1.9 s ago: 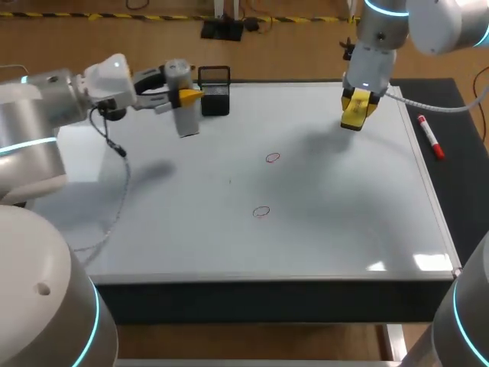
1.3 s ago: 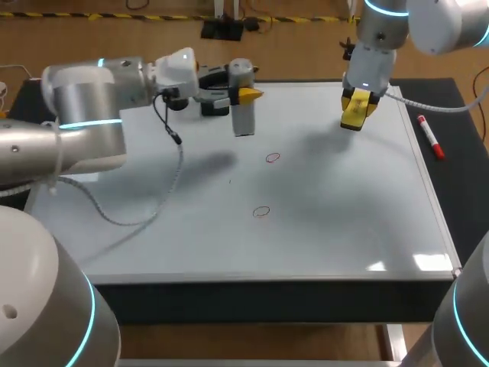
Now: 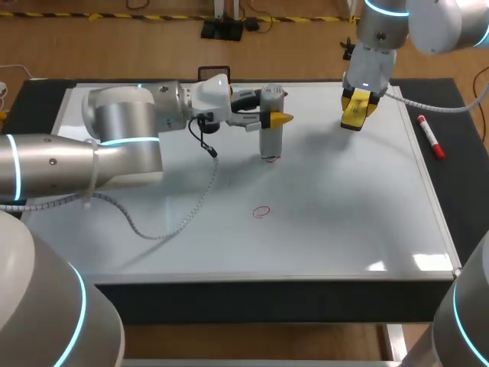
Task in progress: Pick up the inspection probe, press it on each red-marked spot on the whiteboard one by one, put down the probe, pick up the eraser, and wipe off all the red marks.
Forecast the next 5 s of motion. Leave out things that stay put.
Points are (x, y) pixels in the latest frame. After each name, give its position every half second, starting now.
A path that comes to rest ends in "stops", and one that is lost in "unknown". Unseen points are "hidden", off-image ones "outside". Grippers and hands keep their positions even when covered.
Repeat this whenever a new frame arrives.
grey cylindrical inspection probe: (271, 122) (273, 124) (271, 126) (271, 127) (271, 125) (263, 120) (231, 112) (181, 120) (146, 126) stops
yellow whiteboard eraser: (356, 109) (356, 109) (356, 109) (356, 109) (356, 109) (356, 109) (356, 109) (356, 109) (356, 109) (344, 115) (295, 141)
robot's left gripper: (283, 104) (285, 107) (284, 109) (283, 110) (283, 110) (277, 100) (242, 94) (189, 101) (153, 105) stops
robot's right gripper: (358, 110) (358, 110) (358, 110) (358, 110) (358, 110) (358, 110) (358, 110) (358, 110) (358, 110) (345, 116) (295, 141)

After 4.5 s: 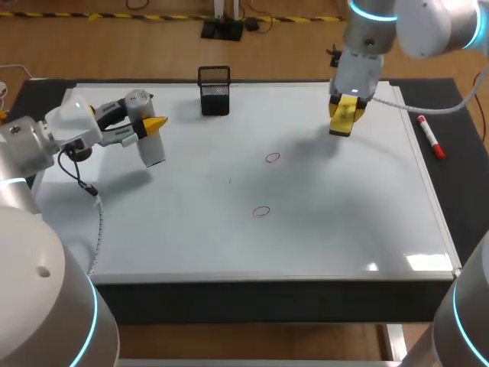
yellow whiteboard eraser: (344, 115) (295, 141) (270, 151) (255, 157) (257, 156) (263, 155) (276, 151) (290, 139) (304, 127) (335, 114) (367, 114)
robot's right gripper: (345, 116) (295, 141) (265, 158) (252, 156) (256, 156) (263, 155) (276, 150) (290, 146) (302, 128) (338, 113) (369, 114)

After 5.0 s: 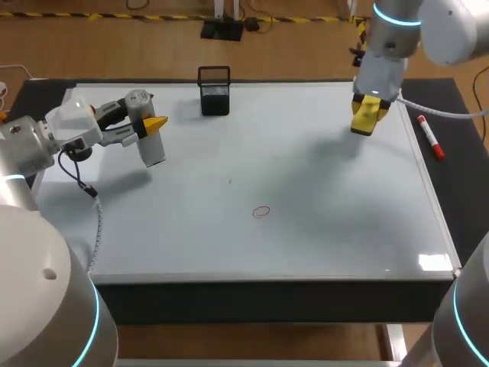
grey cylindrical inspection probe: (145, 128) (145, 128) (145, 128) (174, 128) (222, 143) (247, 167) (261, 178) (260, 179) (260, 179) (256, 172) (236, 158)
robot's left gripper: (152, 107) (152, 107) (152, 107) (184, 109) (234, 126) (260, 151) (273, 162) (273, 165) (273, 165) (274, 165) (252, 138)

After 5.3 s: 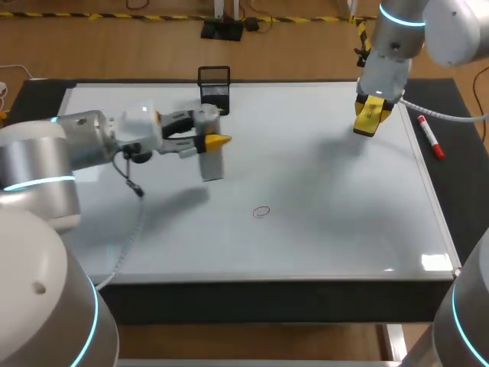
grey cylindrical inspection probe: (209, 143) (155, 137) (136, 138) (131, 140) stops
yellow whiteboard eraser: (370, 115) (370, 115) (370, 115) (362, 117) (337, 130) (305, 154) (278, 182) (256, 201) (247, 212) (250, 213) (257, 210)
robot's left gripper: (221, 124) (165, 115) (142, 116) (138, 118) stops
robot's right gripper: (371, 115) (371, 115) (371, 115) (371, 115) (338, 127) (307, 152) (280, 180) (256, 201) (247, 212) (249, 213) (257, 209)

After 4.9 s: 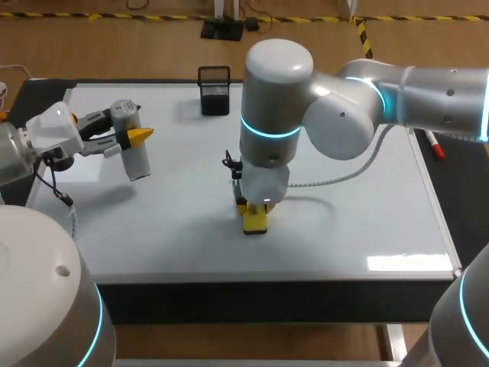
yellow whiteboard eraser: (255, 211) (268, 208) (283, 205) (285, 188) (294, 173) (296, 170) (293, 149) (283, 129) (284, 124) (288, 125) (291, 126)
robot's right gripper: (255, 210) (271, 207) (284, 205) (283, 190) (295, 170) (297, 170) (295, 147) (283, 127) (286, 123) (289, 125) (292, 125)

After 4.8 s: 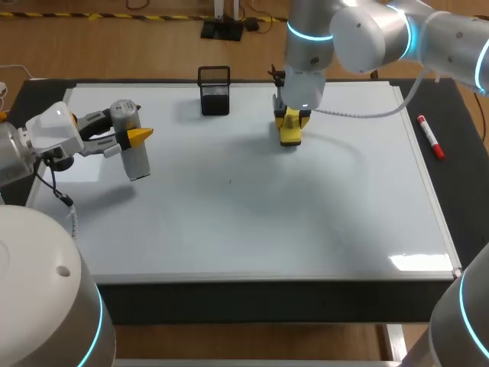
grey cylindrical inspection probe: (131, 140) (131, 140) (131, 140) (131, 140) (131, 140) (131, 140) (131, 140) (132, 135) (143, 107) (160, 63) (181, 35)
robot's left gripper: (138, 118) (138, 118) (138, 118) (138, 118) (138, 118) (138, 118) (138, 118) (140, 119) (151, 83) (171, 39) (189, 11)
robot's right gripper: (291, 125) (291, 126) (292, 124) (299, 117) (319, 105) (331, 88) (348, 69) (351, 71) stops

